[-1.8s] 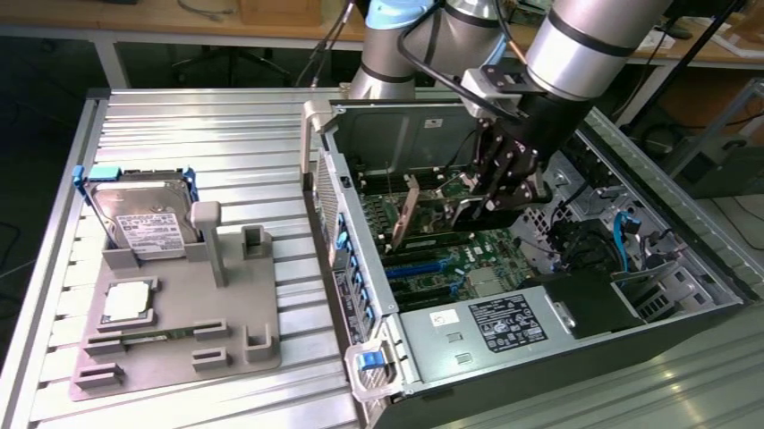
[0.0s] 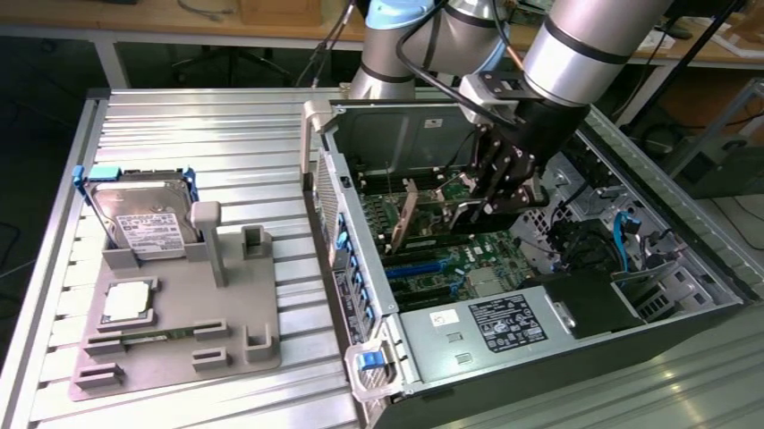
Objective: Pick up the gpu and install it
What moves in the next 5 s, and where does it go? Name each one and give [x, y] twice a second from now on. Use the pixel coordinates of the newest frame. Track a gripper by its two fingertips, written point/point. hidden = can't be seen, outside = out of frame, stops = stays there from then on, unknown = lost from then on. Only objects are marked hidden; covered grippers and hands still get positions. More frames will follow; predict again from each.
black graphics card with metal bracket: [458, 214] [458, 214] [458, 215] [457, 216] [455, 218] [453, 221] [449, 226] [445, 230] [441, 234] [437, 239] [433, 243]
gripper: [473, 206]/[479, 217] [473, 206]/[479, 217] [473, 206]/[479, 217] [473, 207]/[478, 218] [471, 211]/[477, 222] [469, 215]/[475, 226] [465, 220]/[470, 231] [459, 224]/[464, 235] [453, 228]/[458, 239] [448, 232]/[452, 243] [442, 237]/[447, 248]

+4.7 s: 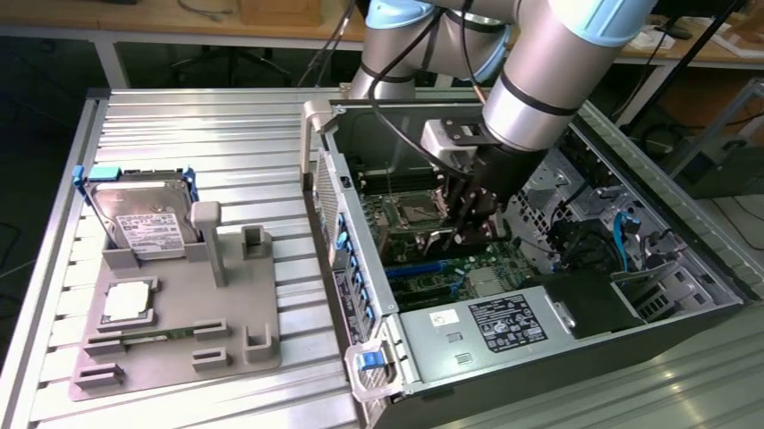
black graphics card with metal bracket: [436, 241] [432, 244] [428, 247] [426, 249] [425, 250] stops
gripper: [446, 234]/[451, 245] [439, 238]/[443, 250] [435, 240]/[439, 251] [434, 240]/[439, 251] [433, 241]/[437, 252] [428, 244]/[433, 255] [427, 246]/[431, 257] [425, 247]/[429, 258] [424, 247]/[428, 258] stops

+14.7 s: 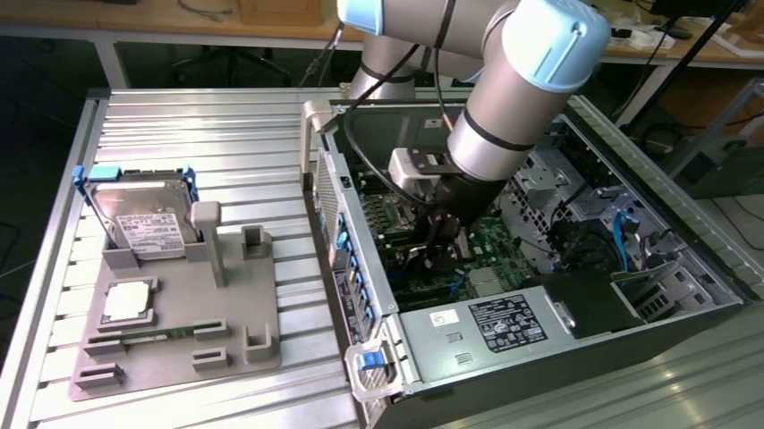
gripper: [414, 246]/[422, 269] [418, 235]/[427, 258] [420, 230]/[429, 253] [422, 235]/[427, 248] [424, 242]/[424, 242] [424, 242]/[424, 242] [424, 242]/[424, 242] [424, 242]/[424, 242] [422, 247]/[422, 247] [403, 241]/[403, 241] [383, 235]/[383, 236]

